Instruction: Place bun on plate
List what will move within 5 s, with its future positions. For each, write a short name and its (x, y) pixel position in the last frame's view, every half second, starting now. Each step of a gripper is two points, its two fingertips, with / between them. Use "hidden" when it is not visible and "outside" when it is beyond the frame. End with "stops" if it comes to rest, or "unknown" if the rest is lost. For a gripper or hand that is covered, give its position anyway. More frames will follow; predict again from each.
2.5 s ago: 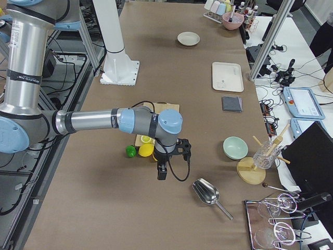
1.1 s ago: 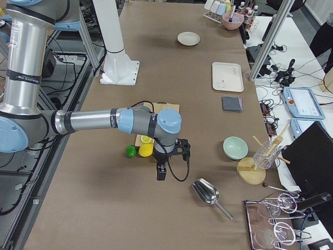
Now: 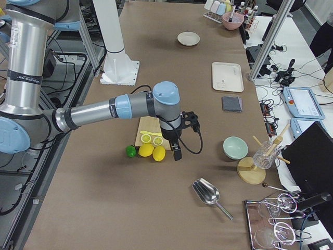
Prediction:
round cream plate: (188, 39) (188, 39) (188, 39) (188, 39) (188, 39) (188, 39) (188, 39) (188, 39) (187, 38) (189, 48) (192, 59)
robot's left gripper: outside outside outside outside/(193, 3) (193, 12)/(192, 15) (193, 22)/(191, 25) (190, 30)/(187, 34) (189, 33)/(187, 35) (188, 33)/(187, 33) (192, 35)/(192, 35) (189, 53)/(189, 54)
robot's right gripper: (171, 144)/(176, 160) (181, 142)/(187, 159) (180, 140)/(185, 157) (183, 134)/(186, 152) stops

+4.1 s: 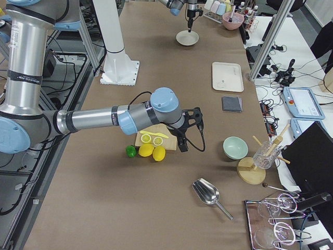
round cream plate: (187, 38) (190, 49) (192, 60) (185, 69) (183, 71) (181, 72) stops
small pale bun: hidden hidden hidden hidden hidden hidden (162, 117) (162, 117) (162, 117) (165, 112) (171, 98)
robot's left gripper: (188, 33)/(188, 33) (193, 37)/(193, 37) (188, 55)/(188, 55) (179, 65)/(179, 66) (176, 62)/(177, 64) (184, 45)/(185, 49) (191, 28)/(190, 33) (193, 18)/(192, 23) stops
robot's right gripper: (183, 131)/(186, 149) (183, 131)/(186, 149) (182, 132)/(185, 149) (182, 132)/(184, 150) (182, 129)/(184, 147) (179, 120)/(180, 136) (172, 115)/(173, 128) (168, 110)/(168, 121) (168, 111)/(167, 122) (163, 116)/(163, 123) (165, 111)/(165, 113)

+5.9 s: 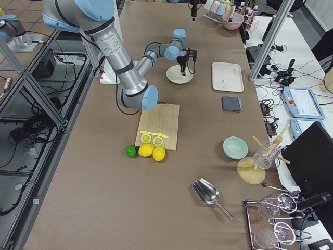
robot's left gripper: (193, 18)/(192, 22) (193, 18)/(192, 23) (194, 16)/(192, 21) (195, 0)/(194, 5) outside outside stops
robot's right gripper: (184, 74)/(184, 75) (181, 70)/(181, 75) (182, 65)/(182, 73) (194, 68)/(194, 76) (201, 77)/(204, 87) (195, 105)/(197, 118) (179, 141)/(183, 157) (170, 158)/(171, 176) (165, 163)/(166, 181) stops

